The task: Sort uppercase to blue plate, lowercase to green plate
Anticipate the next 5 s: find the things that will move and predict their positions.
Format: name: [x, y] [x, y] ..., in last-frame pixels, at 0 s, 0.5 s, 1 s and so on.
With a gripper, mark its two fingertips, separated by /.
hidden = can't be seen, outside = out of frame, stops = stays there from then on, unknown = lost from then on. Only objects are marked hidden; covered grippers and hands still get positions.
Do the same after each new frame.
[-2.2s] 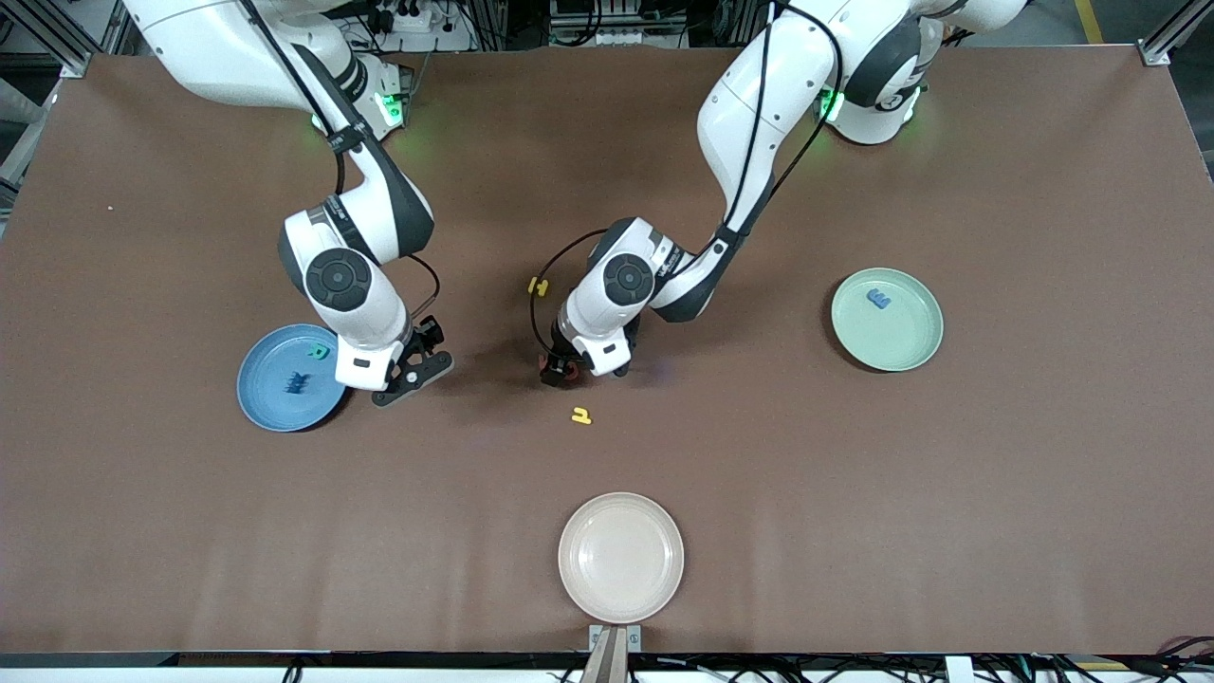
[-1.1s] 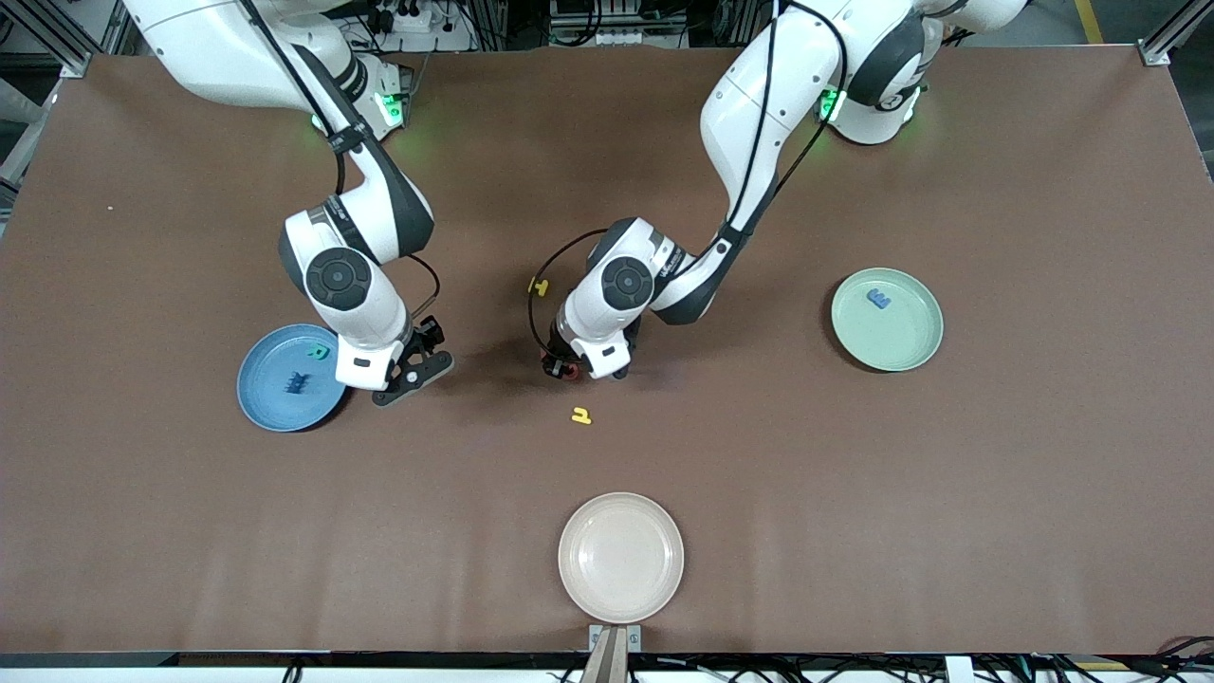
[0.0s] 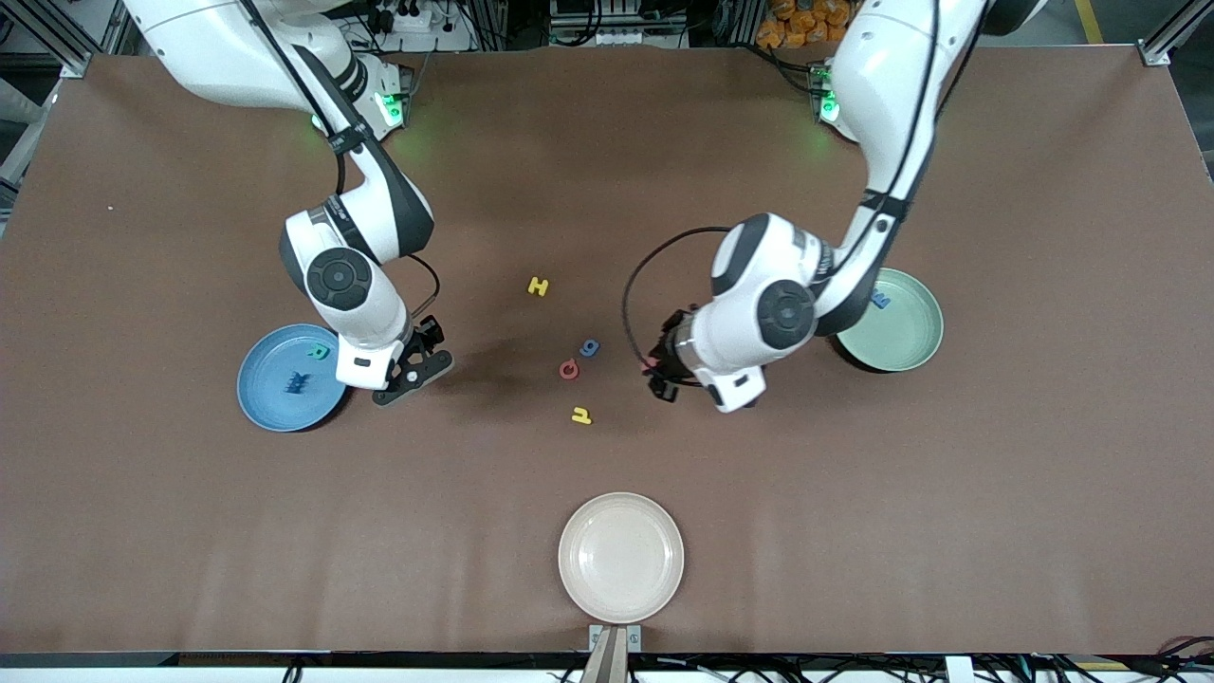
red lowercase letter w: [654, 360] [766, 372] [848, 359] [882, 330] [883, 327] [874, 343] stops
robot's left gripper: [650, 374]/[654, 357] [763, 386]/[767, 369] [845, 372]/[853, 357] [880, 335]/[892, 322] [880, 328]/[892, 317] [881, 343]/[915, 316] [893, 399]/[935, 364] [869, 441]/[914, 409] [852, 448]/[897, 417] [843, 445]/[889, 415] [839, 444]/[885, 415]
robot's right gripper: [391, 374]/[428, 352] [391, 374]/[428, 352] [392, 375]/[428, 352] [392, 376]/[429, 354] [392, 376]/[429, 354] [392, 376]/[429, 354] [403, 373]/[440, 351] [458, 335]/[496, 320] [498, 294]/[535, 291] [507, 283]/[540, 289] [516, 273]/[547, 281]

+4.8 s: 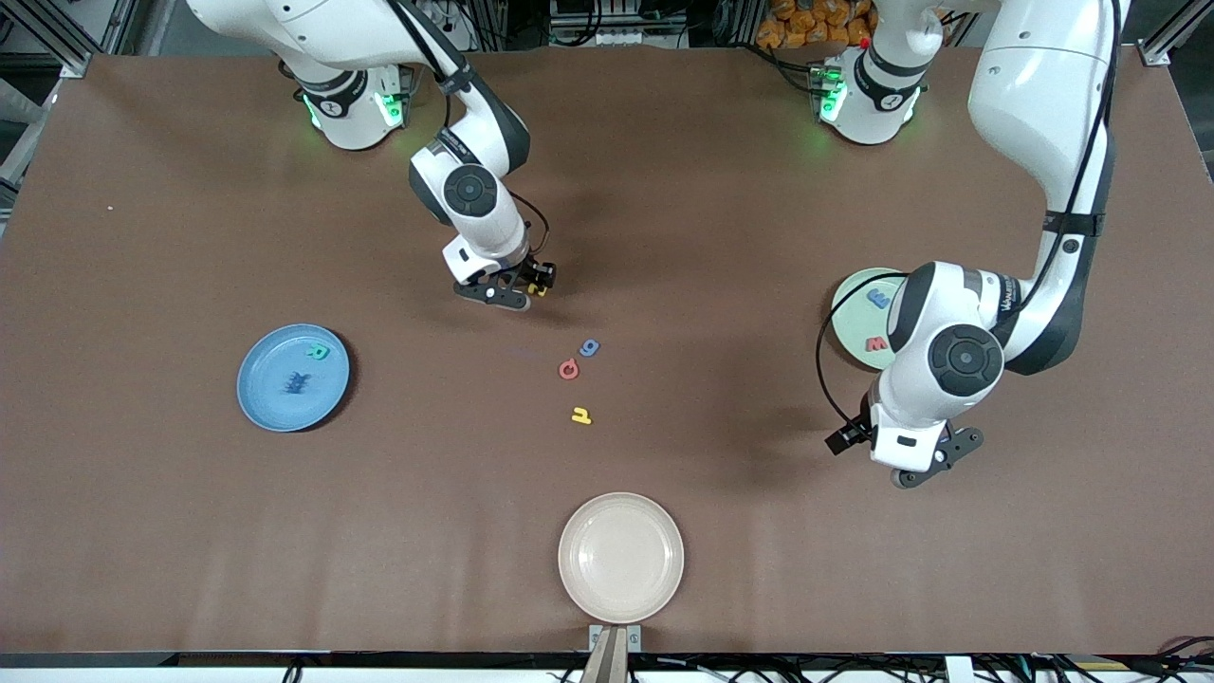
yellow uppercase letter H: [539, 286] [539, 286] [539, 286] [539, 286] [539, 286] [539, 286] [539, 286] [538, 286] [525, 293] [505, 304] hidden
robot's left gripper: [841, 444]/[886, 414] [839, 444]/[884, 415] [838, 446]/[883, 417] [837, 448]/[883, 419] [837, 448]/[882, 419] [836, 448]/[881, 420] [836, 449]/[880, 420] [836, 449]/[880, 421] [834, 449]/[879, 420] [831, 449]/[875, 420] [773, 432]/[817, 406]
robot's right gripper: [510, 279]/[541, 286] [528, 266]/[558, 274] [524, 270]/[554, 278] [524, 272]/[554, 280] [518, 284]/[547, 292] [521, 287]/[548, 294] [525, 287]/[548, 293] [529, 287]/[546, 291] [524, 289]/[540, 291] [477, 311]/[494, 311] [386, 347]/[404, 343]

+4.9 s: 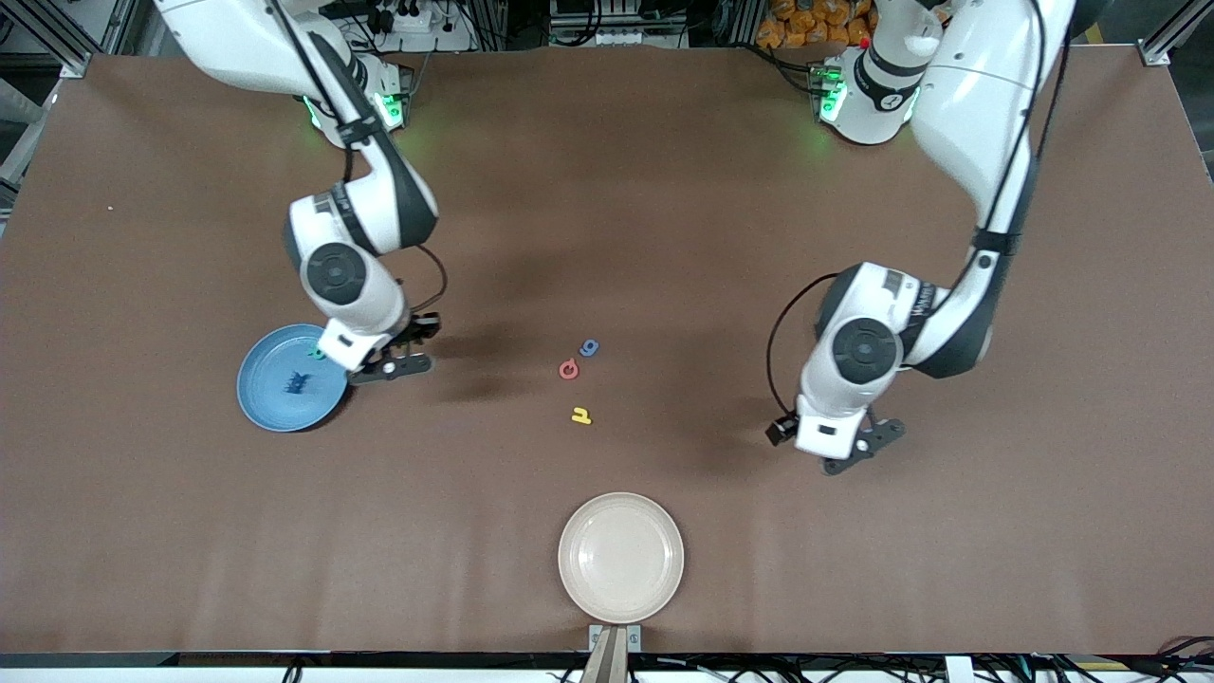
robot's left gripper: [784, 437]/[829, 409] [723, 412]/[766, 386] [673, 392]/[710, 359] [616, 372]/[651, 339] [597, 371]/[622, 331] [620, 391]/[616, 343] [653, 407]/[628, 363] [608, 380]/[588, 337] [598, 382]/[578, 340] [596, 379]/[577, 337] [595, 366]/[577, 325]
robot's right gripper: [400, 342]/[418, 339] [333, 367]/[350, 361] [303, 403]/[319, 394] [291, 408]/[308, 398] [284, 384]/[300, 374] [295, 385]/[310, 376] [304, 392]/[322, 381] [303, 398]/[334, 381] [312, 395]/[349, 379] [330, 392]/[369, 377] [363, 383]/[401, 372]

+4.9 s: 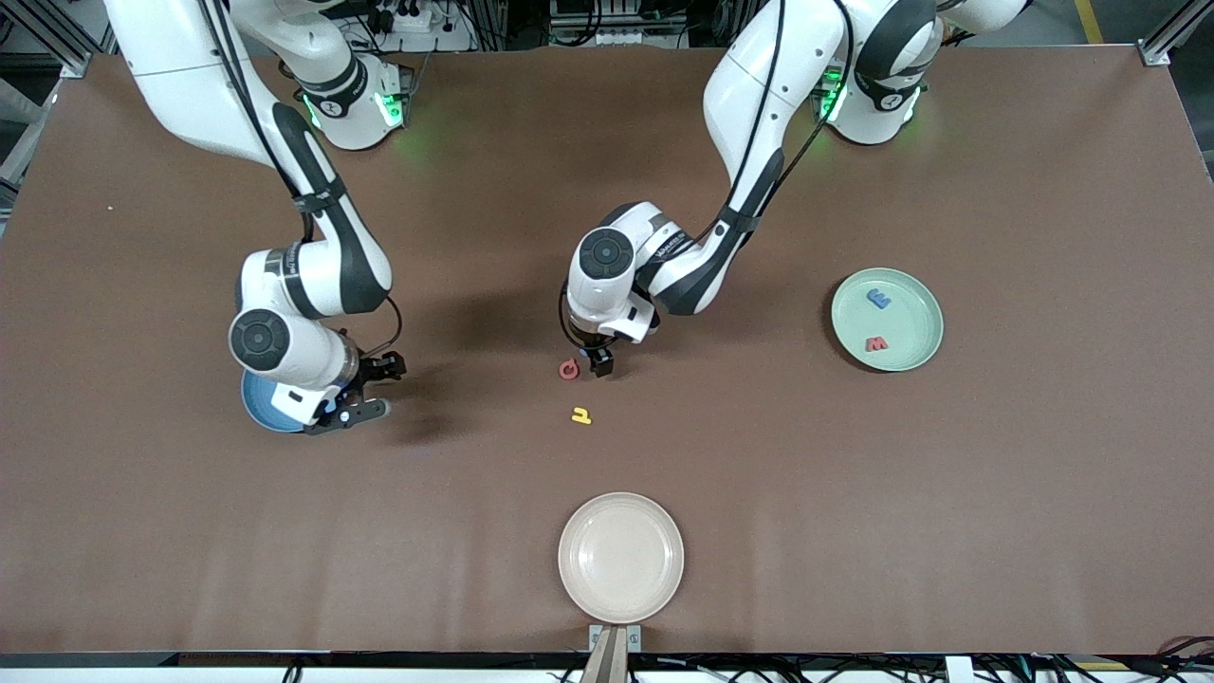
small blue lowercase letter: [588, 347] [588, 347] [588, 347] [588, 347] hidden [709, 381] [756, 387] [827, 376] [869, 346] [865, 330] [854, 332]
robot's left gripper: [594, 367]/[576, 325] [599, 366]/[580, 325] [600, 364]/[583, 329] [592, 349]/[586, 335] [619, 361]/[613, 349] [668, 376]/[660, 363] [768, 396]/[761, 382] [840, 387]/[833, 372] [877, 349]/[871, 335] [881, 332]/[876, 318] [884, 345]/[869, 305]
robot's right gripper: [358, 385]/[396, 374] [391, 373]/[429, 365] [426, 358]/[463, 353] [455, 353]/[490, 350] [493, 341]/[527, 341] [526, 334]/[560, 340] [556, 337]/[589, 345] [553, 352]/[585, 360] [555, 359]/[584, 366] stops

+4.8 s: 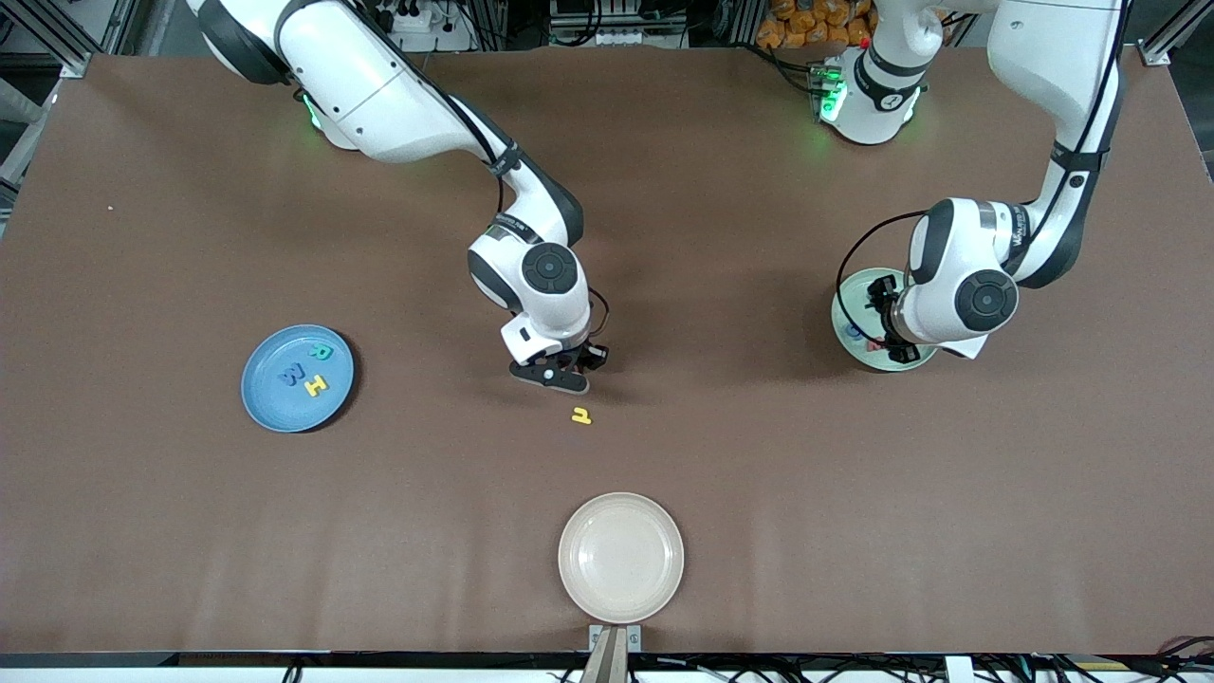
robot's left gripper: [882, 340]/[870, 309] [882, 359]/[865, 311] [865, 385]/[850, 335] [838, 419]/[825, 367] [749, 435]/[750, 383] [664, 441]/[677, 394] [616, 437]/[625, 390] [612, 441]/[608, 392] [556, 397]/[566, 352] [576, 413]/[589, 369] [588, 420]/[595, 375]
robot's right gripper: [563, 363]/[580, 368] [561, 364]/[579, 368] [545, 373]/[563, 376] [469, 394]/[487, 392] [374, 397]/[393, 390] [314, 368]/[333, 360] [269, 352]/[286, 343] [284, 342]/[300, 334] [278, 353]/[313, 336] [259, 372]/[308, 359] [167, 346]/[237, 333]

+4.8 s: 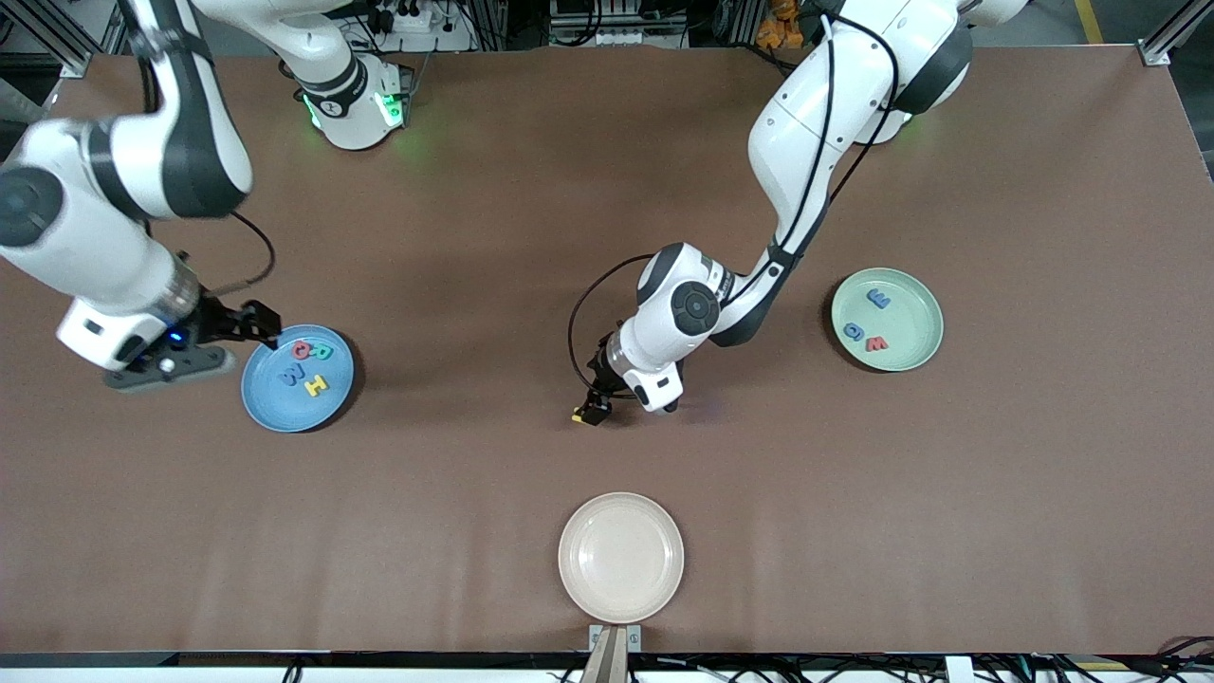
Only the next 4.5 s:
robot's left gripper: [581, 414]/[590, 370] [611, 426]/[618, 380] [617, 427]/[624, 381] [616, 447]/[627, 400] [593, 444]/[607, 400] [592, 448]/[602, 404] [588, 447]/[597, 402] [583, 441]/[590, 397] stops
robot's right gripper: [204, 358]/[270, 344] [139, 318]/[211, 308] [134, 305]/[207, 295] [127, 305]/[202, 296] stops

